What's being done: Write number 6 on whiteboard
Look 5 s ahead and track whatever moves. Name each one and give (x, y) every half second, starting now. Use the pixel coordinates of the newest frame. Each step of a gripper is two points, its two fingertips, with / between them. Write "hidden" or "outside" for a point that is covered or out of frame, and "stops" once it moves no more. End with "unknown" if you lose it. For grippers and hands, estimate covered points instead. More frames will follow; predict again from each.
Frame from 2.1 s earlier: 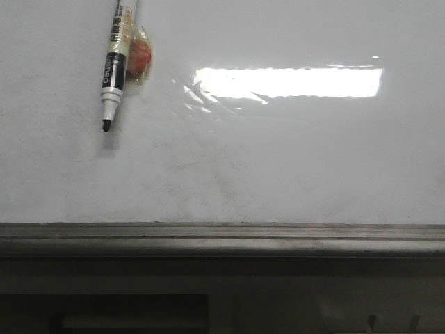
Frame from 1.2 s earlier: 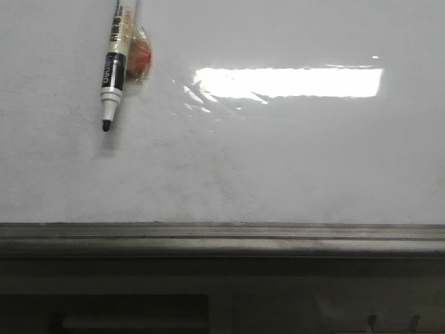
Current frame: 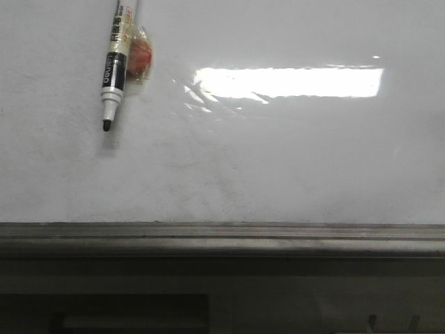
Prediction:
black whiteboard marker with taped red magnet: (122, 56) (122, 56) (122, 56) (123, 56) (124, 45) (146, 51) (191, 66) (229, 68) (229, 68) (258, 39) hidden
left gripper: outside outside (127, 43)/(71, 65) (146, 57)/(100, 64) (144, 60)/(114, 57) (144, 82)/(121, 75) (174, 112)/(152, 98) (209, 112)/(189, 96) (215, 107)/(185, 88) (221, 109)/(175, 83) outside
right gripper: outside outside outside outside outside outside (332, 0)/(350, 38) (256, 5)/(284, 62) (247, 18)/(271, 49) (249, 19)/(267, 46) outside

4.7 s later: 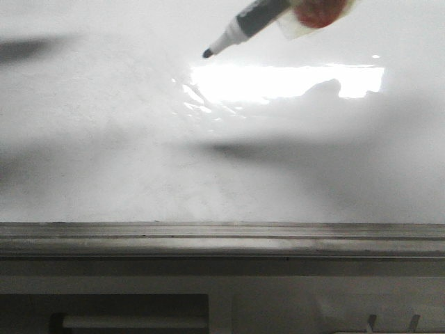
black whiteboard marker with taped red magnet: (295, 4) hidden hidden (329, 72) (342, 35) (316, 59) (309, 49) (304, 50) (308, 52) (284, 44) (162, 9)
left gripper: outside outside outside outside outside outside outside (267, 50)/(228, 34) (285, 101)/(253, 74) (266, 93)/(243, 67) (194, 14)/(170, 11)
right gripper: outside outside outside (352, 47)/(365, 56) (372, 9)/(388, 21) (350, 26)/(367, 40) (354, 8)/(370, 26) (353, 6)/(368, 23) (353, 6)/(369, 25) (353, 8)/(369, 26) outside

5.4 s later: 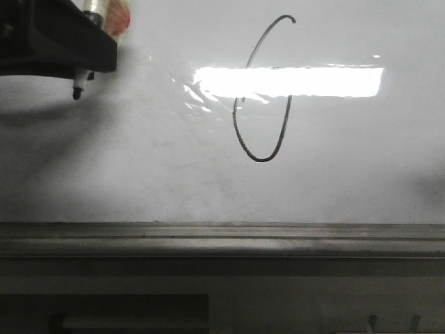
black whiteboard marker with taped red magnet: (99, 26) (132, 50) stops
left gripper: (115, 57)/(89, 56) (146, 89)/(145, 17) (147, 89)/(146, 17) outside outside outside outside outside outside outside outside

